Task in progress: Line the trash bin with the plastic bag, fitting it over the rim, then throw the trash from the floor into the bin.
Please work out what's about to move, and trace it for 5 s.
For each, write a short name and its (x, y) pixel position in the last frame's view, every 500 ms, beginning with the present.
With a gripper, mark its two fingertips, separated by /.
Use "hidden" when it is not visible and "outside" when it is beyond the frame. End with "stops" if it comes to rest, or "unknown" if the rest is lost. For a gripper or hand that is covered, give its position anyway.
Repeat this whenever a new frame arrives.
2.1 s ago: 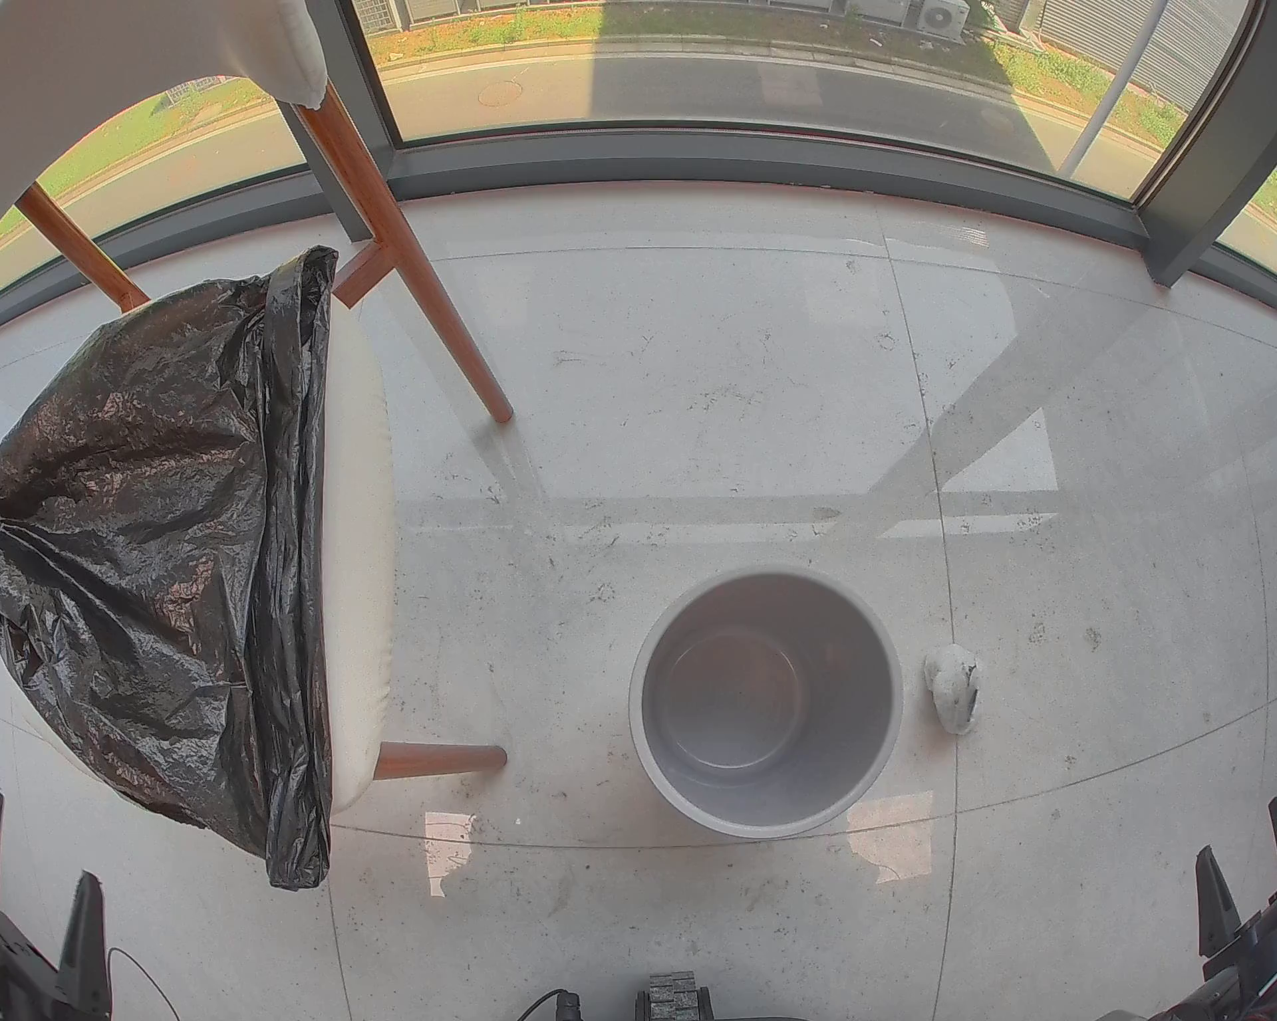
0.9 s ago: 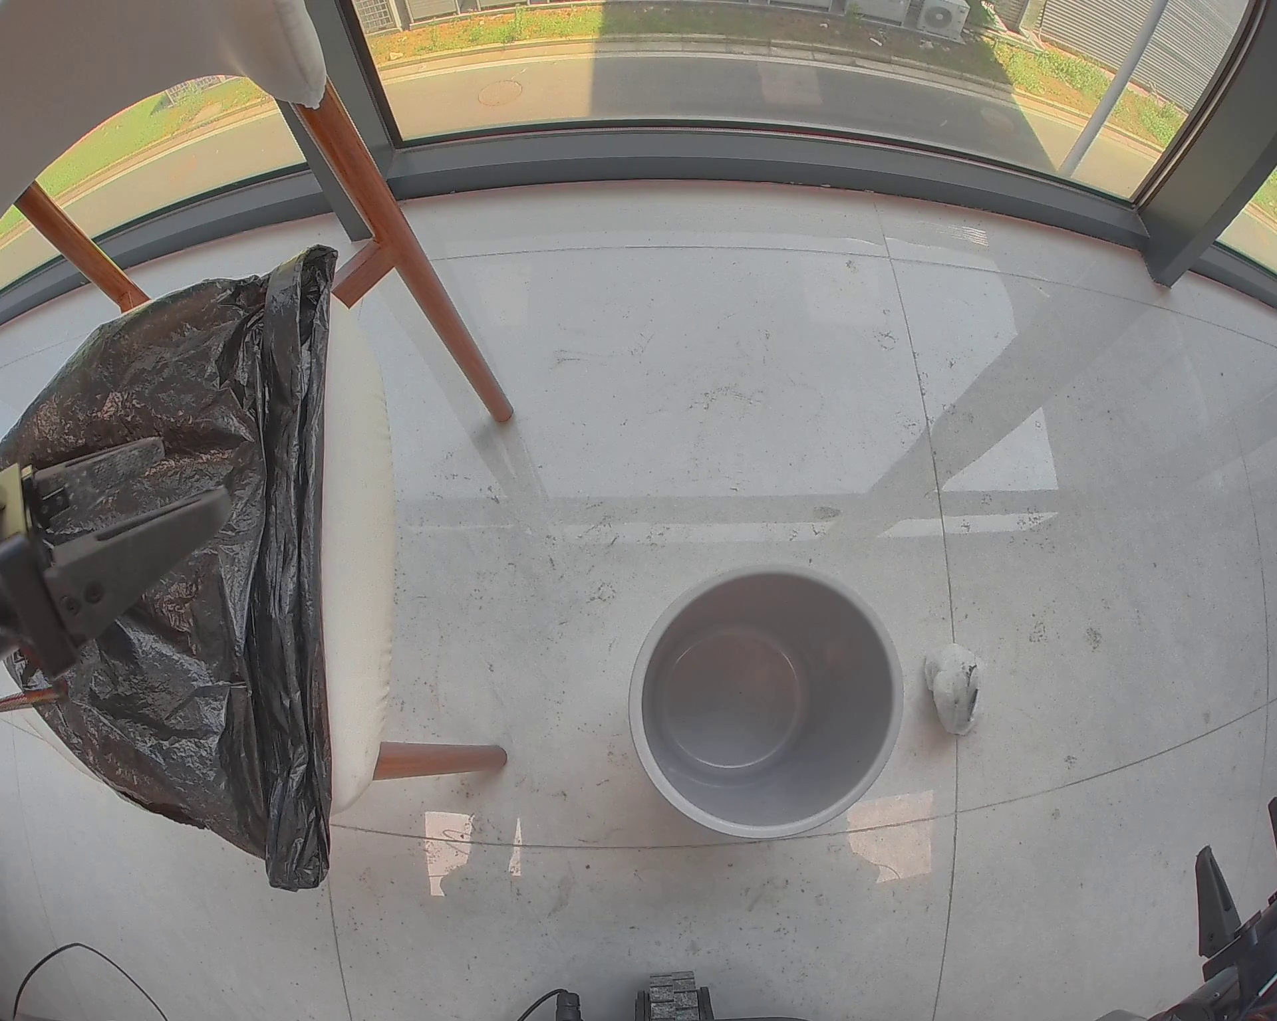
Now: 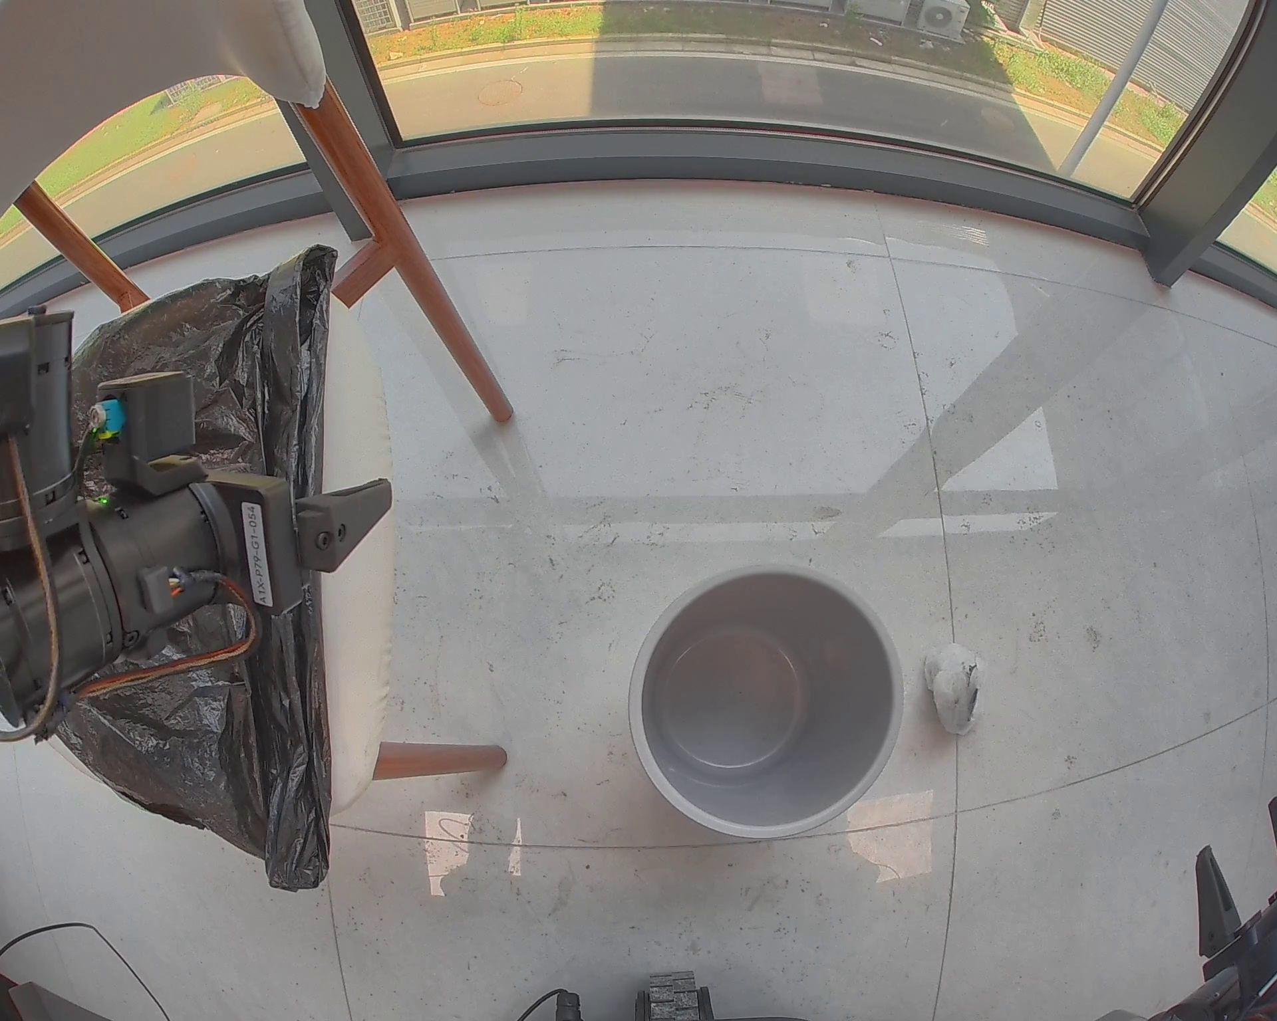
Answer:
black plastic bag: (184, 558) (182, 557) (180, 556) (180, 560) (182, 564) (186, 566) (190, 568) (202, 571) (238, 599) (327, 641) (436, 652)
robot's left gripper: (242, 476)/(377, 491) (268, 473)/(400, 485) (254, 476)/(383, 485) (237, 500)/(361, 510) (241, 506)/(355, 516) (268, 511)/(324, 516) (282, 511)/(333, 516) (313, 517)/(319, 517) (358, 524)/(364, 523) (431, 567)/(435, 565) (440, 512)/(440, 507)

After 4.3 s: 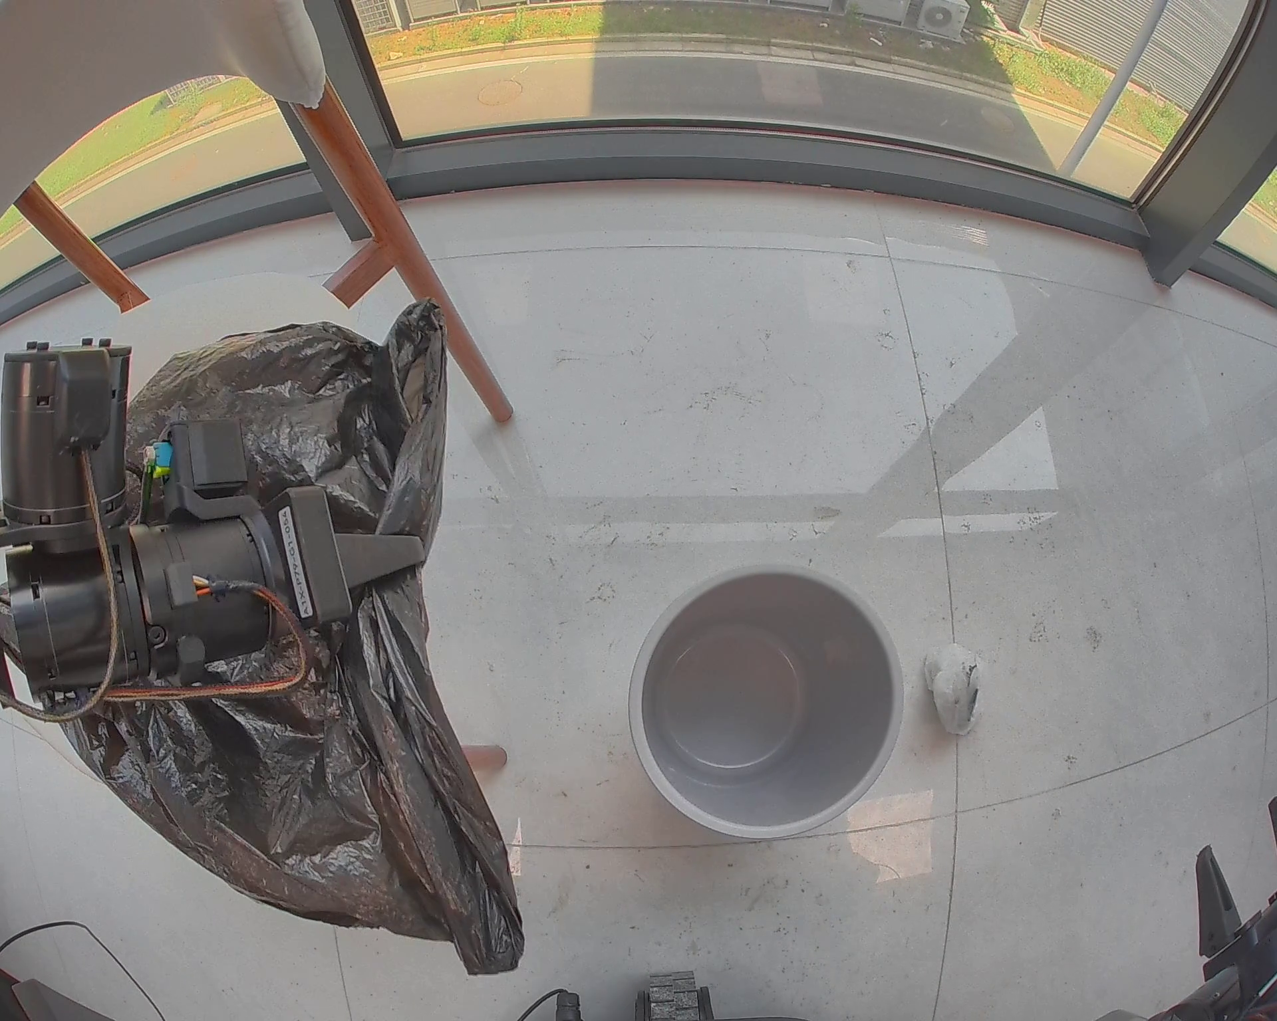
black plastic bag: (283, 636) (392, 647) (501, 659) (638, 678) (888, 728) (904, 761) (854, 745) (788, 717) (721, 701) (729, 723) (697, 723)
robot's left gripper: (409, 551)/(414, 549) (436, 529)/(438, 525) (543, 530)/(543, 525) (856, 673)/(863, 671) (1100, 715)/(1109, 714) (1059, 713)/(1066, 713) (965, 594)/(971, 592) (889, 546)/(894, 544) (808, 536)/(813, 534) (817, 641)/(822, 641) (770, 657)/(775, 658)
robot's right gripper: (1204, 854)/(1271, 808) (1204, 854)/(1270, 808) (1204, 854)/(1271, 808) (1204, 854)/(1271, 808) (1204, 854)/(1271, 808) (1204, 853)/(1271, 808) (1204, 853)/(1271, 808) (1204, 854)/(1271, 808) (1204, 854)/(1271, 808) (1204, 854)/(1271, 808) (1239, 829)/outside

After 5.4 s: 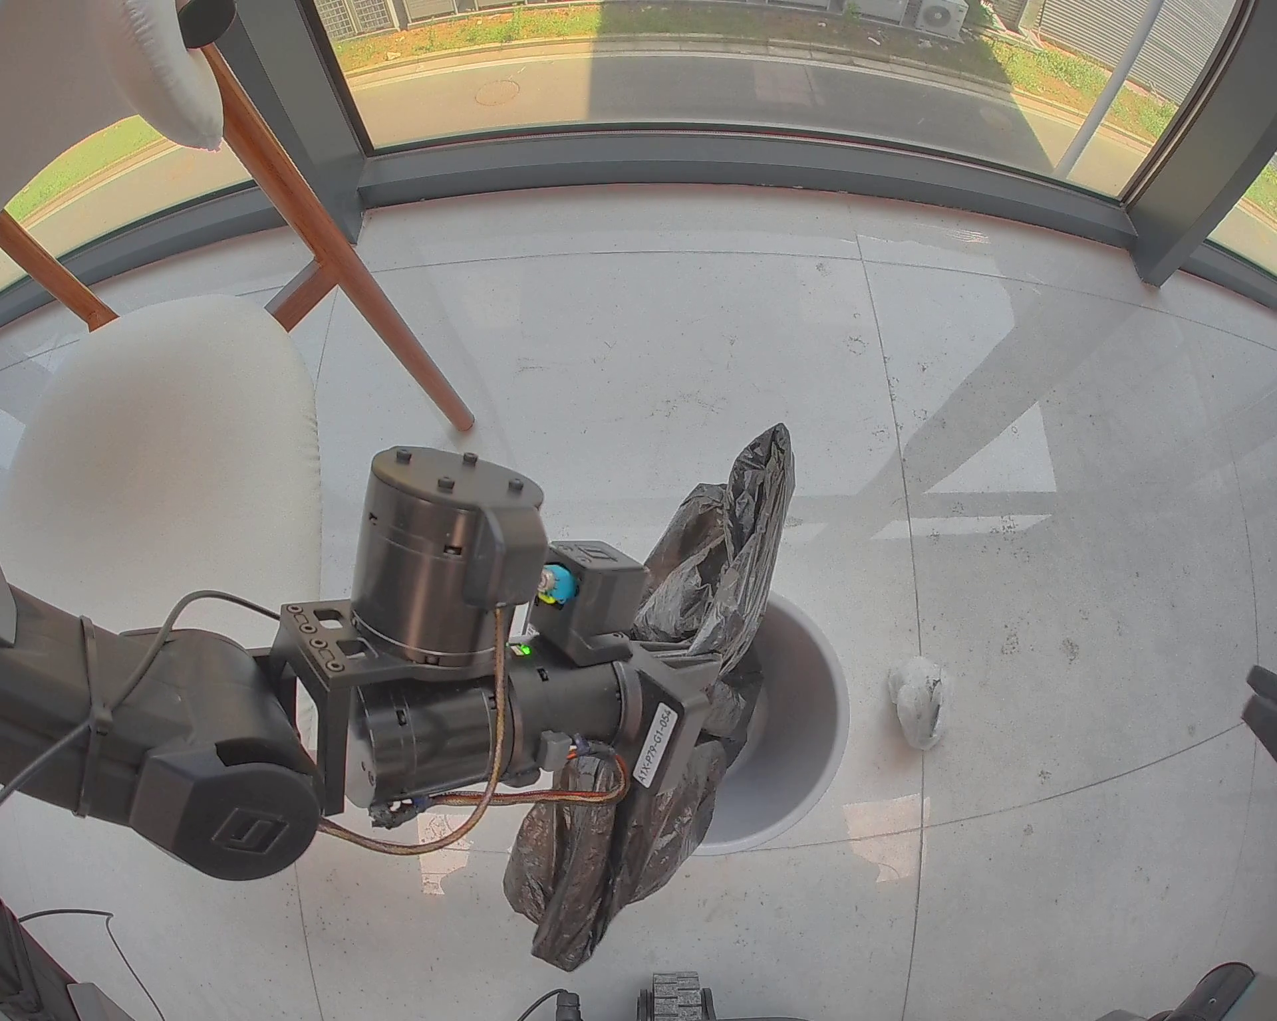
black plastic bag: (651, 706) (646, 698) (678, 708) (683, 712) (688, 716) (695, 730) (718, 740) (731, 734) (733, 722) (729, 694) (727, 642)
robot's left gripper: (704, 657)/(710, 661) (689, 683)/(694, 688) (726, 737)/(730, 742) (723, 737)/(727, 742) (723, 727)/(728, 732) (723, 747)/(728, 752) (761, 781)/(765, 786) (751, 752)/(838, 850) (757, 743)/(854, 843) (756, 737)/(855, 835) (720, 643)/(839, 717)
robot's right gripper: (1245, 713)/(1251, 683) (963, 613)/(1008, 640) (802, 588)/(889, 624) (817, 580)/(904, 615) (821, 614)/(906, 634) (847, 628)/(851, 629) (857, 622)/(861, 623) (860, 614)/(863, 615) (860, 611)/(864, 612) (861, 602)/(864, 602) (862, 580)/(866, 581)

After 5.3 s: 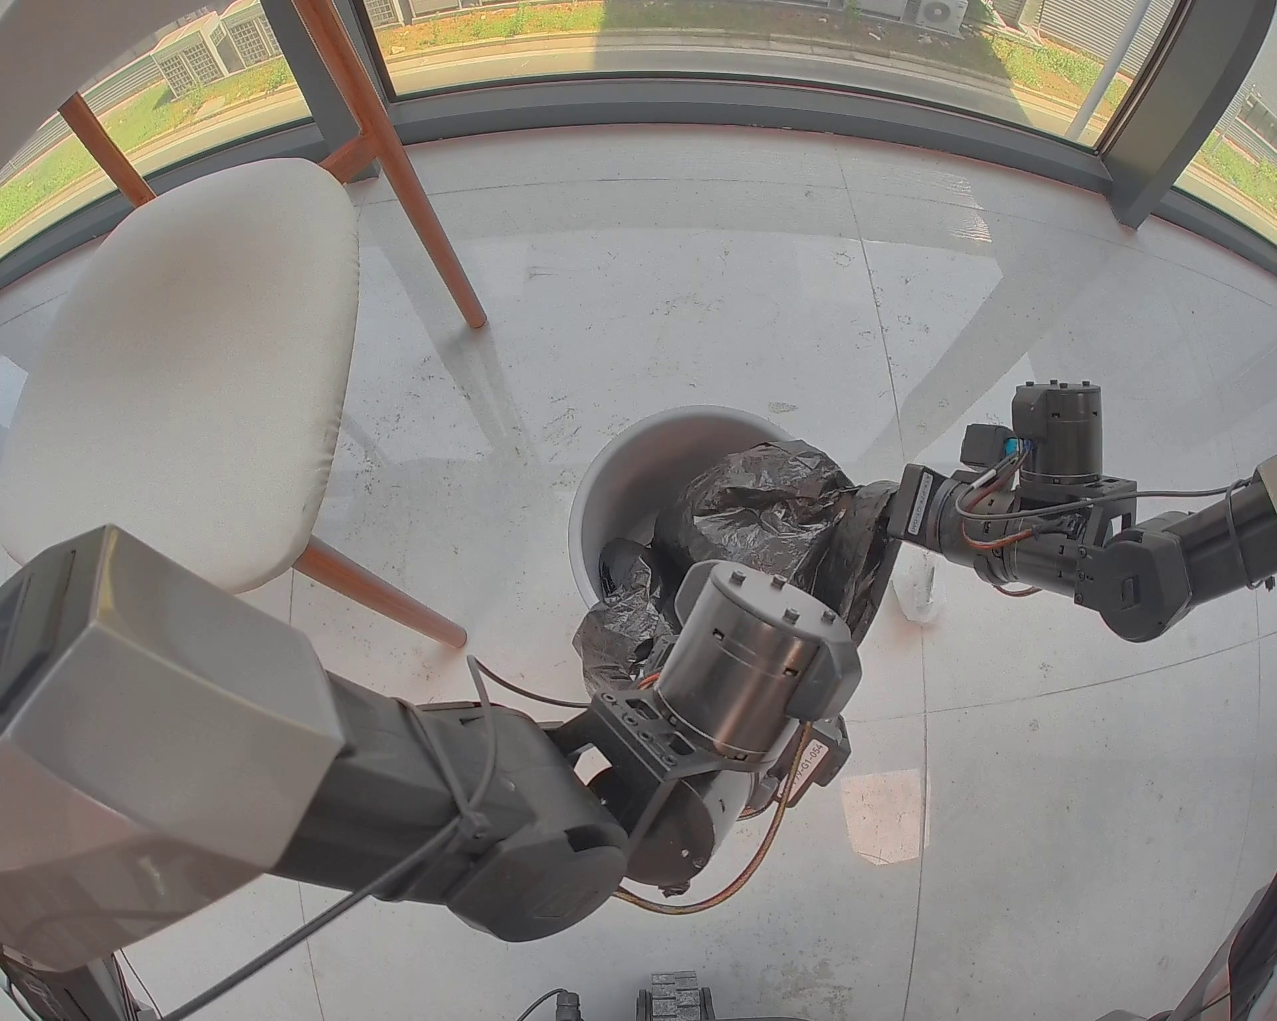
black plastic bag: (734, 608) (734, 602) (730, 598) (730, 594) (728, 594) (730, 591) (727, 584) (726, 537) (730, 514) (719, 526) (708, 542)
robot's left gripper: (707, 645)/(825, 715) (743, 620)/(861, 681) (760, 637)/(867, 691) (725, 606)/(828, 656) (761, 612)/(795, 628) (764, 620)/(769, 623) (697, 515)/(702, 518) (685, 384)/(691, 386) (669, 343)/(674, 345) (674, 388)/(679, 390) (625, 411)/(630, 413)
robot's right gripper: (864, 506)/(868, 507) (862, 494)/(865, 496) (861, 491)/(864, 493) (860, 490)/(864, 492) (858, 489)/(861, 491) (861, 488)/(865, 489) (839, 492)/(842, 494) (852, 456)/(856, 457) (877, 405)/(880, 406) (838, 406)/(908, 428) (869, 486)/(933, 500)

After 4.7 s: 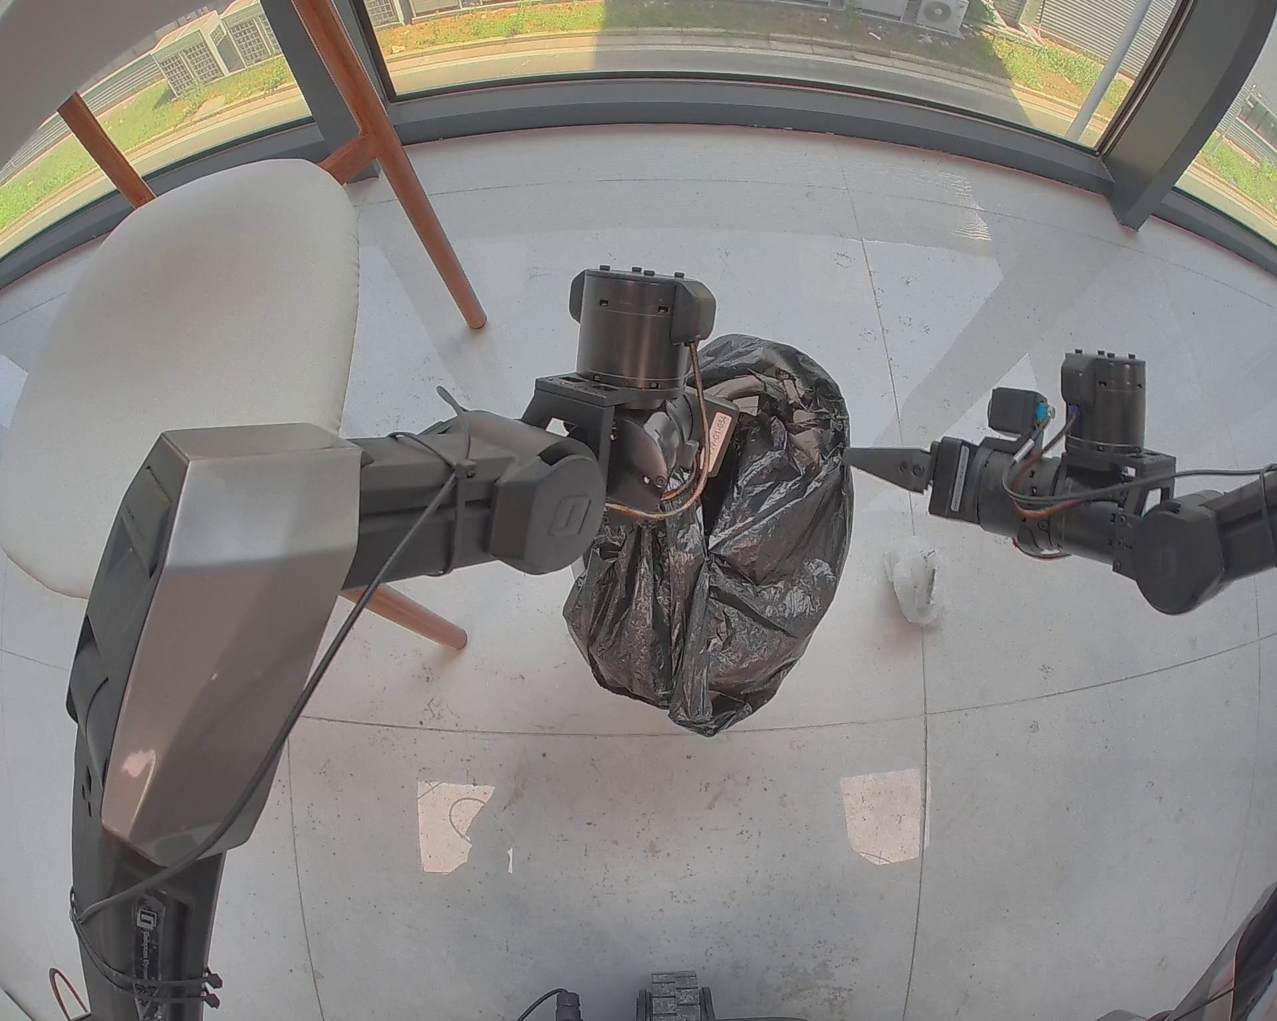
black plastic bag: (712, 534) (704, 546) (710, 558) (718, 572) (722, 578) (723, 579) (725, 581) hidden (730, 582) (733, 624) (736, 672)
robot's left gripper: (662, 393)/(667, 395) (602, 423)/(607, 425) (626, 464)/(632, 466) (606, 500)/(701, 547) (632, 509)/(726, 559) (637, 472)/(735, 524) (627, 487)/(734, 565) (446, 681)/(589, 792) (418, 721)/(642, 789) (414, 642)/(593, 723) (480, 598)/(663, 592)
robot's right gripper: (848, 462)/(914, 479) (875, 497)/(940, 510) (881, 515)/(946, 527) (885, 503)/(949, 515) (885, 507)/(950, 519) (888, 507)/(953, 519) (894, 518)/(959, 529) (902, 529)/(966, 539) (907, 540)/(971, 550) (910, 558)/(973, 565) (912, 584)/(976, 589)

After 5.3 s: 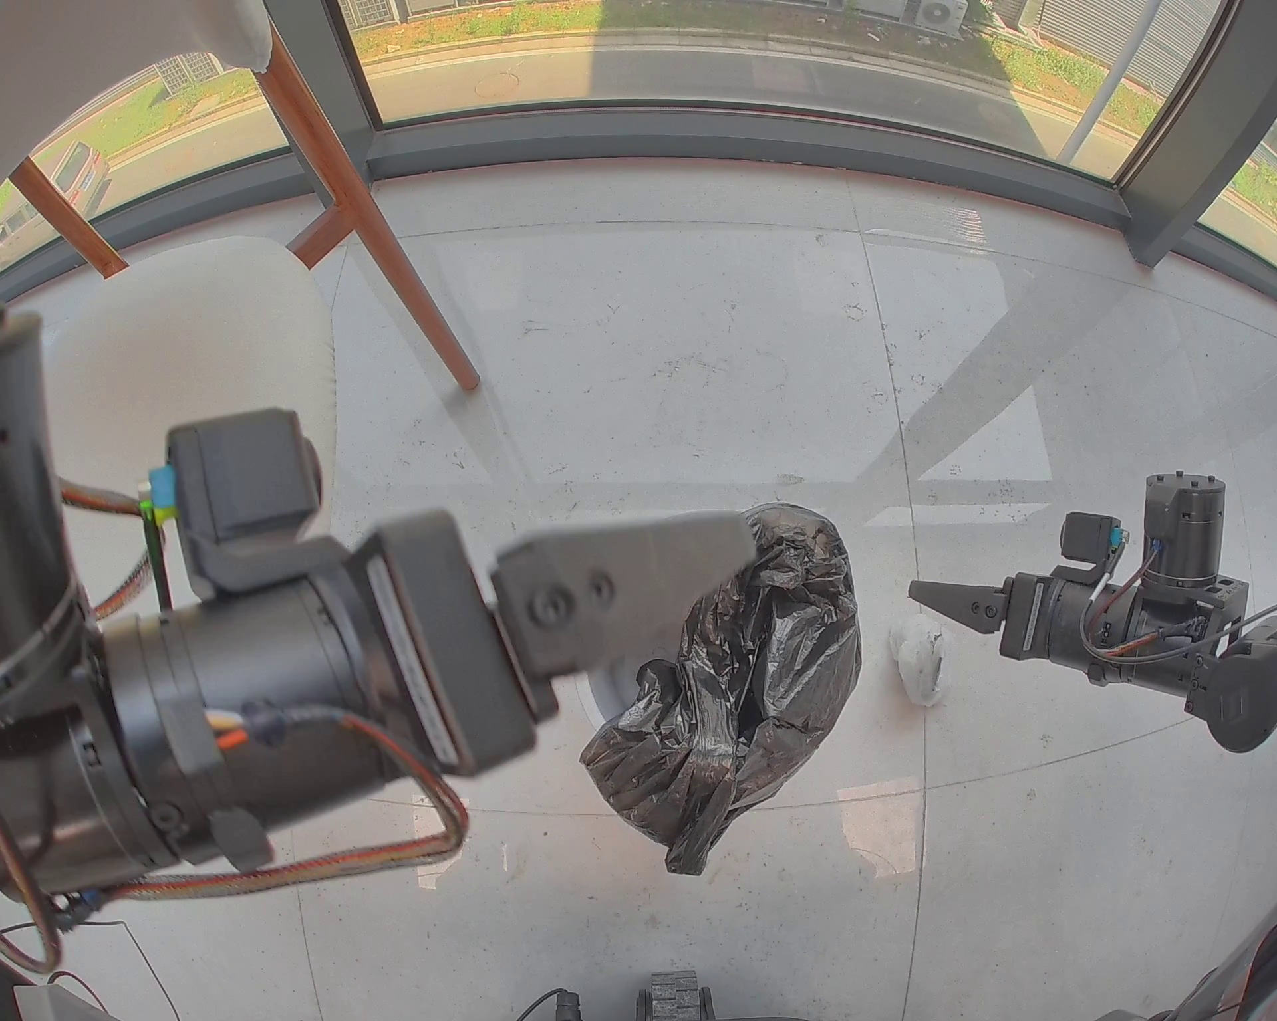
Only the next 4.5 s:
black plastic bag: (736, 682) (736, 690) (735, 693) (735, 697) (734, 698) (733, 700) (726, 691) (714, 665) (702, 638) (694, 622)
robot's left gripper: (547, 603)/(730, 532) (607, 610)/(758, 471) (645, 658)/(781, 713) (651, 651)/(764, 701) (625, 623)/(734, 662) (639, 628)/(743, 666) (688, 653)/(696, 656) (670, 581)/(676, 583) (599, 424)/(605, 424) (549, 432)/(581, 435)

